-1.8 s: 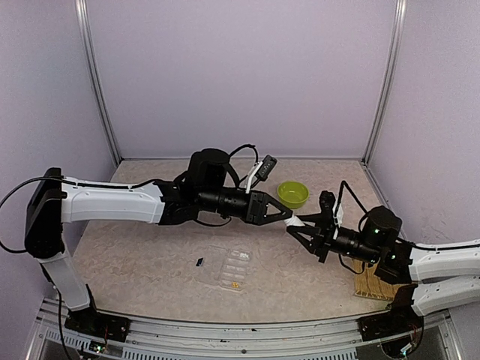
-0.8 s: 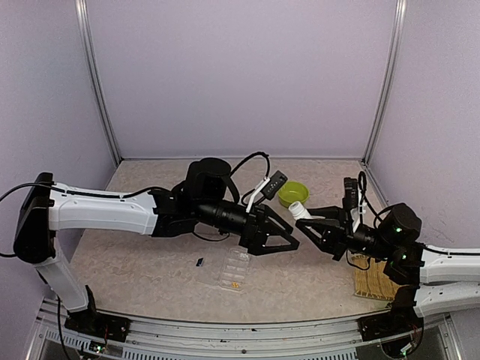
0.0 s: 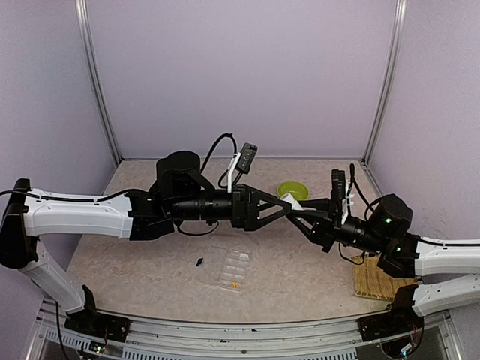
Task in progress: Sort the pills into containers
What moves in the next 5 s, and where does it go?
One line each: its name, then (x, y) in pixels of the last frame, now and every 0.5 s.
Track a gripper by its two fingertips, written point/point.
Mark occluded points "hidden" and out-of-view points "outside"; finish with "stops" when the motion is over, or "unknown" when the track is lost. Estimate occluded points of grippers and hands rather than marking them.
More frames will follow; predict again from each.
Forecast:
white pill bottle: (291, 204) (282, 204) (273, 208) (268, 212) (266, 214) (265, 213) (264, 213) (278, 205) (275, 209) (280, 205) (274, 207)
robot's left gripper: (277, 201)/(290, 208) (279, 200)/(292, 206) (277, 199)/(291, 204) (279, 200)/(292, 206) (278, 197)/(291, 203) (276, 196)/(290, 202) (274, 197)/(289, 203) (272, 191)/(287, 197) (273, 193)/(288, 199) (271, 191)/(287, 197) (273, 196)/(288, 203)
robot's right gripper: (288, 213)/(290, 206) (279, 213)/(282, 206) (269, 215)/(273, 208) (258, 227)/(261, 220) (274, 208)/(278, 201) (269, 214)/(274, 207) (260, 222)/(263, 214) (275, 209)/(279, 202) (269, 218)/(273, 211) (276, 211)/(281, 203) (270, 214)/(274, 207)

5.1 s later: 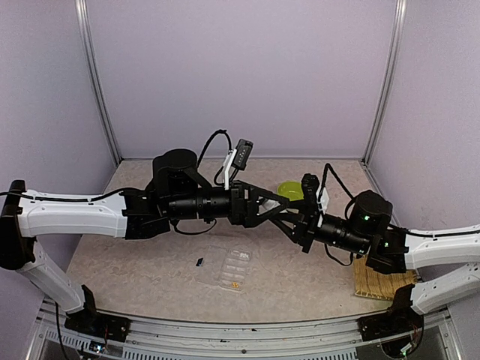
white pill bottle: (272, 208) (264, 209) (272, 209) (275, 211) (277, 210) (277, 211) (278, 210) (279, 210) (276, 212) (264, 214) (244, 207)
robot's left gripper: (273, 196)/(288, 203) (271, 195)/(288, 202) (268, 199)/(285, 202) (268, 201)/(281, 201) (267, 205)/(279, 205) (269, 205)/(276, 205) (270, 204)/(274, 205) (273, 203)/(276, 205) (270, 208)/(273, 210) (256, 204)/(261, 206) (237, 200)/(243, 202)
robot's right gripper: (270, 214)/(274, 207) (257, 216)/(261, 209) (267, 218)/(271, 209) (270, 221)/(274, 212) (273, 218)/(277, 209) (272, 219)/(276, 210) (271, 218)/(276, 210) (274, 217)/(277, 210) (271, 223)/(281, 203) (288, 208)/(312, 192) (300, 205)/(327, 192)

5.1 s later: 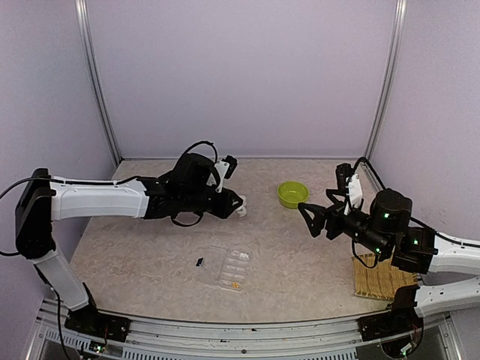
robot's left gripper: (234, 200)/(240, 202) (211, 202)/(218, 204) (206, 199)/(212, 201) (202, 197)/(219, 202) (186, 198)/(213, 200) (183, 239)/(207, 234) (188, 255)/(209, 246) (188, 263)/(211, 254) (196, 270)/(218, 261) (202, 268)/(223, 258) (208, 264)/(228, 255)
robot's right gripper: (300, 205)/(327, 192) (300, 206)/(327, 193) (299, 211)/(326, 199) (297, 213)/(323, 200) (285, 225)/(310, 210) (255, 240)/(274, 223) (243, 256)/(260, 242) (238, 265)/(254, 254) (236, 268)/(251, 257) (235, 268)/(249, 258) (234, 269)/(247, 258)

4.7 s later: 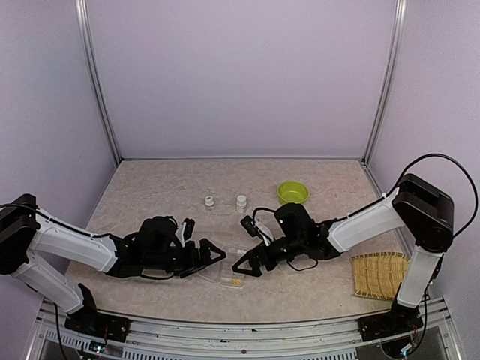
clear plastic pill organizer: (224, 265) (226, 265) (230, 266) (232, 267) (233, 268) (234, 268) stops
robot's left gripper: (205, 265)/(225, 255) (212, 261)/(232, 252) (219, 260)/(240, 253) (221, 262)/(243, 255) (221, 260)/(244, 254) (221, 260)/(244, 255) (226, 257)/(249, 252) (228, 256)/(251, 251) (228, 256)/(251, 251) (234, 252)/(257, 247) (238, 258)/(262, 254)
robot's right gripper: (234, 268)/(248, 258) (232, 268)/(246, 258) (231, 269)/(244, 259) (231, 272)/(244, 263) (233, 271)/(246, 263) (239, 271)/(249, 265) (238, 268)/(246, 262) (241, 268)/(249, 262) (250, 268)/(258, 262) (249, 271)/(258, 267) (246, 271)/(254, 267)

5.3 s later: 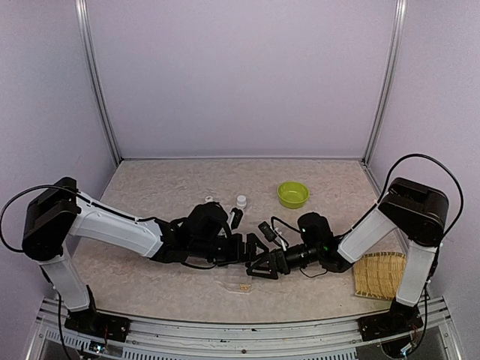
robot's left gripper: (244, 257)/(268, 253) (248, 260)/(272, 256) (250, 262)/(270, 259) (247, 265)/(263, 262) (238, 254)/(255, 251) (221, 266)/(239, 264) (220, 266)/(238, 264) (220, 269)/(238, 267) (224, 268)/(240, 267) (228, 269)/(243, 267) (230, 269)/(242, 268)
robot's right gripper: (247, 272)/(254, 268) (252, 272)/(263, 268) (259, 269)/(273, 265) (258, 270)/(268, 267) (251, 258)/(263, 255) (245, 262)/(260, 256) (250, 264)/(266, 256) (255, 264)/(271, 256) (258, 271)/(265, 267) (257, 273)/(264, 271) (250, 275)/(257, 274)

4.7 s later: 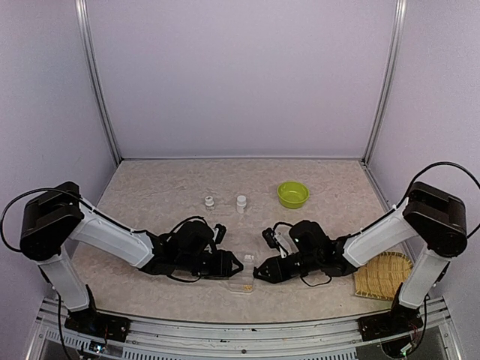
clear plastic pill organizer: (242, 272) (241, 272) (241, 271) (241, 271) (240, 269) (239, 267) (236, 258) (232, 254) (235, 248) (240, 240) (247, 236)
robot's left gripper: (229, 269)/(242, 268) (232, 270)/(241, 269) (230, 268)/(243, 266) (224, 264)/(249, 264) (232, 271)/(262, 282) (219, 268)/(249, 283) (200, 262)/(230, 275) (202, 258)/(224, 267) (210, 252)/(224, 258) (216, 241)/(230, 247) (225, 238)/(239, 244)
robot's right gripper: (254, 275)/(261, 273) (249, 275)/(255, 274) (250, 272)/(257, 271) (261, 267)/(278, 259) (280, 242)/(300, 234) (280, 245)/(300, 236) (278, 246)/(297, 238) (270, 258)/(288, 247) (265, 261)/(284, 248) (267, 258)/(288, 246) (269, 257)/(290, 246)

